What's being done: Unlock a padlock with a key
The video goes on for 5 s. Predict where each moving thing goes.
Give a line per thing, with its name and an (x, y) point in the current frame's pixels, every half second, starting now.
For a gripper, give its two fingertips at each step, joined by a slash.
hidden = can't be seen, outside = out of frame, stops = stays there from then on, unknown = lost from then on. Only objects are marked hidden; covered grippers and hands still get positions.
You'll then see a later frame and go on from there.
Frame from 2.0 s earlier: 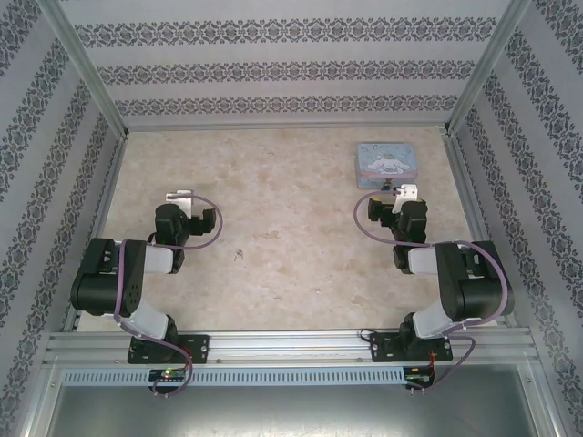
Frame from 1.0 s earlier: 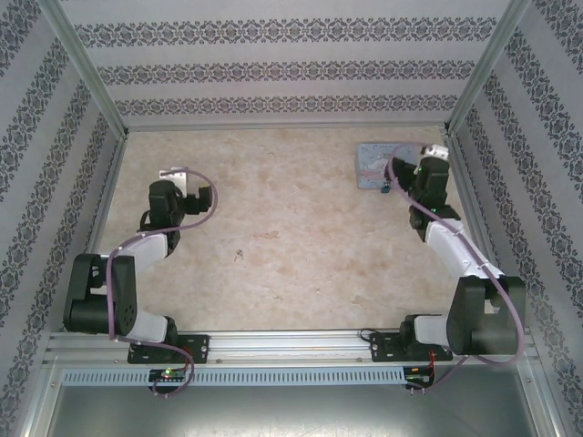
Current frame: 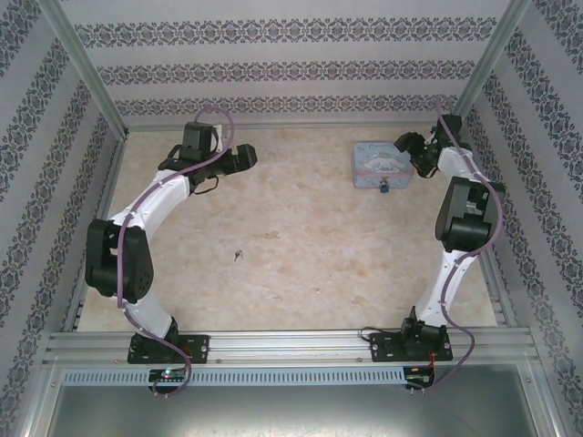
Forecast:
light blue cartoon tin box: (383, 165) (360, 165) (338, 165) (318, 168) (305, 181) (294, 202) (294, 208) stops
small blue padlock: (384, 187) (361, 186) (337, 186) (315, 189) (303, 203) (294, 226) (294, 233) (294, 233) (294, 233) hidden hidden
robot's left gripper: (226, 158)/(252, 151) (243, 165)/(268, 158) (260, 154)/(283, 145) (287, 149)/(308, 140) (286, 166)/(307, 157) (266, 199)/(289, 189) (265, 200)/(290, 191) (214, 179)/(241, 165) (180, 190)/(203, 170) (175, 193)/(195, 171) (173, 194)/(193, 172)
robot's right gripper: (398, 145)/(412, 162) (363, 154)/(376, 163) (341, 152)/(358, 163) (339, 145)/(351, 155) (326, 159)/(338, 167) (304, 188)/(319, 195) (303, 188)/(324, 197) (264, 213)/(286, 205) (236, 253)/(248, 236) (236, 262)/(245, 246) (236, 260)/(242, 246)

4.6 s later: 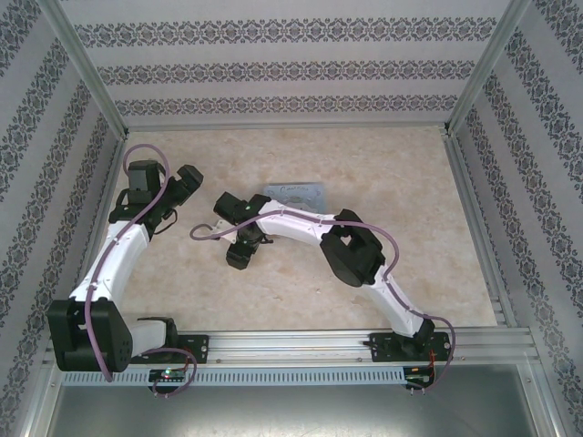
robot's left gripper: (174, 194)/(195, 171) (173, 194)/(192, 172) (172, 195)/(190, 171) (174, 196)/(192, 173) (176, 202)/(194, 179) (191, 205)/(206, 181) (237, 197)/(249, 182) (259, 191)/(265, 184) (265, 188)/(269, 183) (269, 187)/(271, 184) (270, 184)/(270, 184)
robot's right gripper: (237, 262)/(245, 246) (236, 260)/(243, 246) (237, 261)/(242, 248) (237, 257)/(238, 254) (241, 256)/(241, 256) (242, 232)/(243, 232) (268, 198)/(269, 198) (275, 200)/(276, 200) stops

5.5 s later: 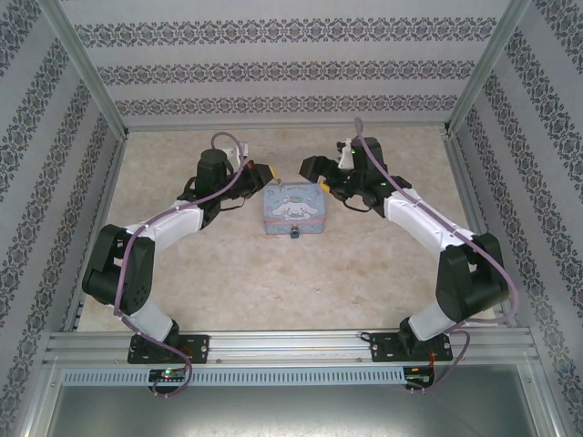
small keys on a ring: (279, 182) (287, 177) stops
robot's left gripper: (276, 168)/(276, 168) (284, 163)/(284, 163) stops
robot's right gripper: (300, 170)/(319, 183) (302, 150)/(312, 157) (284, 161)/(289, 165) (284, 165)/(288, 168) (285, 169)/(288, 172) stops

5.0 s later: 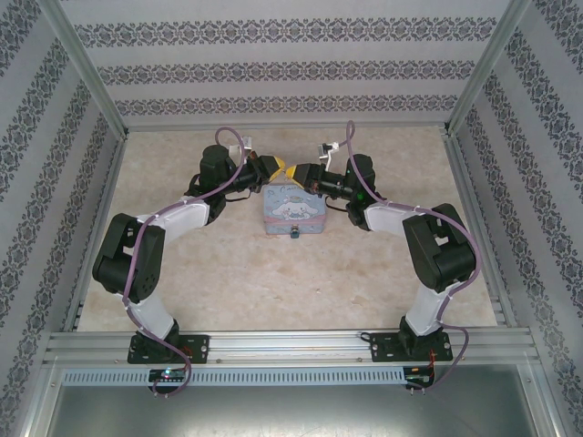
light blue cartoon tin box: (294, 208) (294, 208) (294, 208) (294, 208) (294, 208) (294, 208) (297, 204) (301, 199) (304, 196) stops
small keys on a ring: (285, 174) (285, 174) (284, 175) (294, 179) (309, 186) (307, 194) (305, 193) (303, 192) stops
robot's left gripper: (284, 159)/(284, 159) (284, 159)/(284, 159) (283, 161)/(283, 161) (264, 176)/(276, 161) (272, 235)/(293, 234) (284, 243)/(301, 245) (288, 229)/(304, 233) (296, 222)/(312, 226) (305, 219)/(319, 221) (303, 217)/(317, 219) (308, 218)/(317, 218)
robot's right gripper: (287, 171)/(288, 172) (287, 170)/(287, 171) (288, 172)/(288, 172) (301, 177)/(301, 177) (313, 183)/(313, 184) (310, 192)/(310, 192) (307, 185)/(307, 186) stops

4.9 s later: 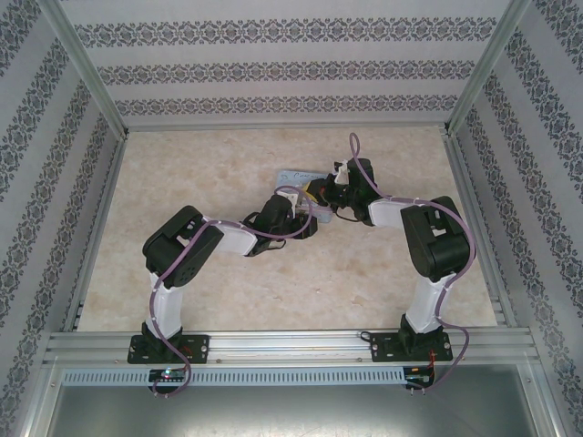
light blue cartoon tin box: (304, 195) (304, 195) (304, 194) (304, 193) (303, 192) (302, 191) (301, 191) (301, 190) (301, 188) (305, 184) (307, 182)
small keys on a ring: (301, 190) (301, 190) (301, 190) (304, 191) (307, 191) (308, 188) (307, 189) (307, 191) (308, 191) (310, 189) (317, 177)
robot's left gripper: (307, 218)/(318, 218) (308, 217)/(314, 216) (307, 216)/(312, 215) (312, 217)/(312, 217) (310, 217)/(310, 217) (307, 218)/(307, 218) (298, 217)/(308, 215) (294, 212)/(310, 210) (294, 209)/(311, 210) (300, 204)/(316, 207) (304, 202)/(319, 204)
robot's right gripper: (305, 188)/(305, 189) (305, 188)/(305, 188) (305, 188)/(305, 188) (307, 182)/(307, 182) (315, 188)/(316, 189) (312, 182)/(312, 183) (312, 187)/(312, 187) (312, 187)/(312, 187) (312, 188)/(312, 188) (313, 188)/(313, 188) (320, 155)/(321, 156)

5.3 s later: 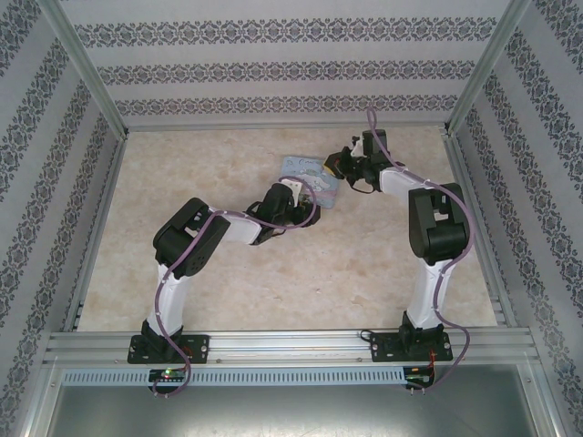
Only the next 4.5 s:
light blue cartoon tin box: (309, 181) (308, 181) (308, 181) (307, 181) (306, 182) (304, 182) (304, 182) (303, 185) (302, 189) (300, 193)
small keys on a ring: (322, 169) (320, 171) (319, 173) (318, 174) (316, 175) (315, 175) (315, 175) (314, 184) (312, 195) (311, 206)
robot's left gripper: (304, 202)/(319, 204) (306, 201)/(322, 205) (308, 199)/(322, 200) (309, 201)/(321, 199) (309, 203)/(319, 198) (312, 206)/(321, 201) (310, 207)/(316, 203) (310, 207)/(311, 206) (309, 210)/(310, 209) (301, 217)/(301, 217)
robot's right gripper: (324, 163)/(324, 164) (324, 167)/(324, 167) (324, 167)/(324, 167) (321, 167)/(322, 167) (321, 167)/(321, 168) (319, 167)/(319, 168) (319, 167)/(319, 168) (319, 167)/(319, 168) (320, 162)/(321, 162) (315, 196)/(315, 197)

